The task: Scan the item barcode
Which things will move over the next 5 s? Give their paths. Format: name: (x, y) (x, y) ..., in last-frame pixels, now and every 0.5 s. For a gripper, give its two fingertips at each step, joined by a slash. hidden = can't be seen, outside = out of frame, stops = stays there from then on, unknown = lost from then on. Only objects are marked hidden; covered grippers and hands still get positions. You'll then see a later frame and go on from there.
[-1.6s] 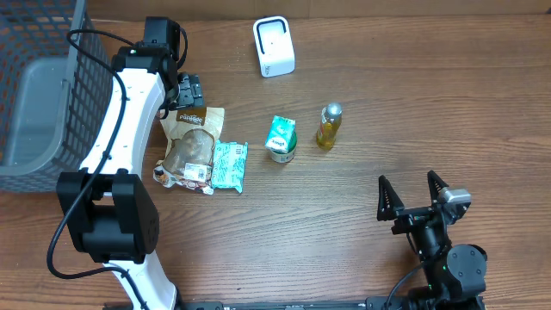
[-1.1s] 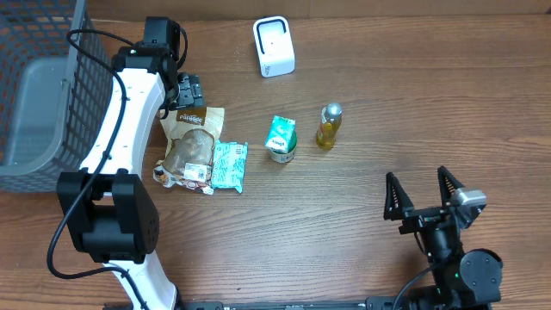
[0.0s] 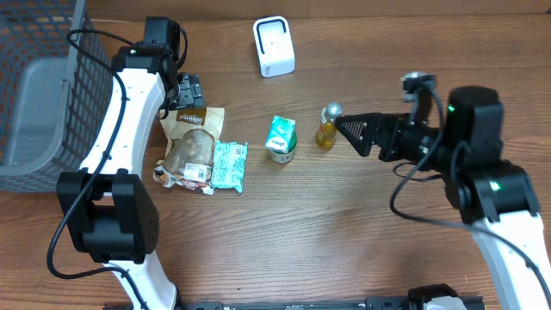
small teal tissue pack: (281, 133) (281, 133) (281, 133) (281, 133) (280, 130) (280, 141) (279, 178) (278, 191) (281, 171) (281, 169) (278, 186)
green-lidded jar: (281, 144) (281, 144) (281, 144) (281, 144) (281, 144) (281, 144) (281, 144) (281, 144) (280, 133) (280, 127) (280, 127)
robot's right gripper: (339, 123)/(364, 122) (282, 142)/(311, 149) (279, 134)/(295, 138) (282, 136)/(297, 141) (288, 140)/(288, 140) (285, 142)/(285, 142) (287, 195)/(287, 195) (284, 194)/(284, 194) (286, 166)/(287, 166) (283, 169)/(284, 169) (281, 188)/(283, 189)

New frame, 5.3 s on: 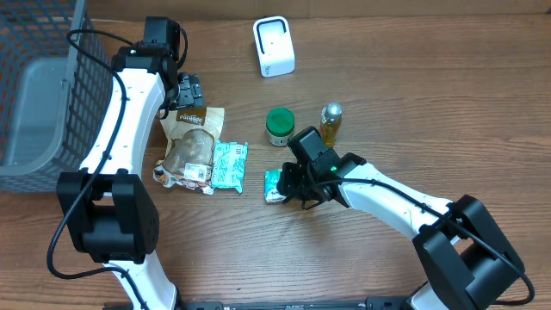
robot's right gripper: (281, 188)/(283, 189) (278, 191)/(282, 192) (277, 192)/(287, 194) (273, 183)/(286, 182) (266, 203)/(278, 200) (275, 200)/(289, 195) (276, 196)/(290, 191) (274, 206)/(289, 201) (278, 214)/(289, 209) (285, 206)/(290, 204) (280, 197)/(288, 192)

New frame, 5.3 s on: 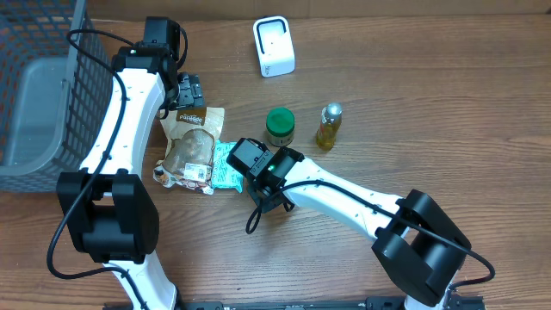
small teal tissue pack: hidden hidden hidden hidden hidden (281, 191) hidden hidden hidden (280, 192) (269, 171)
robot's right gripper: (268, 196)/(279, 190) (263, 195)/(273, 188) (268, 195)/(275, 190) (269, 196)/(280, 188) (269, 195)/(281, 187) (268, 190)/(283, 180) (278, 197)/(293, 186) (284, 193)/(293, 187) (285, 192)/(292, 187) (288, 193)/(289, 192) (267, 171)/(268, 171)

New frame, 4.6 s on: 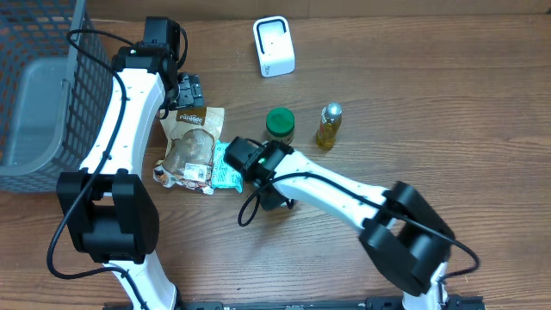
small teal tissue pack: (280, 192) (267, 166) (264, 178) (264, 184) (269, 180) (271, 181) (274, 182) (277, 182) (276, 182) hidden hidden
robot's right gripper: (283, 191)/(284, 191) (265, 169)/(265, 169) (260, 183)/(260, 183) (263, 185)/(263, 185) (268, 181)/(269, 182) (268, 181)/(275, 184) (266, 182)/(285, 190) (269, 162)/(293, 168) (262, 171)/(291, 174) (254, 165)/(294, 169) (255, 164)/(293, 168)

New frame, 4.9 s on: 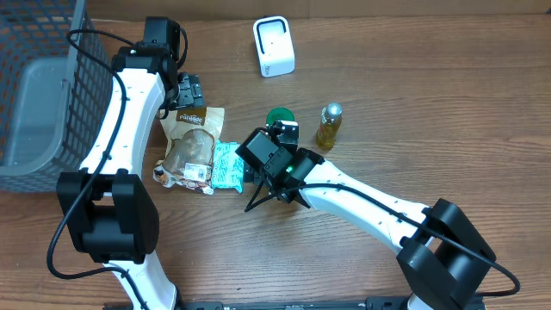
robot's right gripper: (255, 164)/(294, 168) (257, 166)/(292, 170) (263, 176)/(287, 178) (263, 176)/(286, 178) (265, 176)/(285, 178) (263, 176)/(285, 178) (264, 183)/(277, 184) (258, 180)/(283, 182) (256, 179)/(285, 182) (261, 173)/(294, 176) (259, 162)/(293, 165)

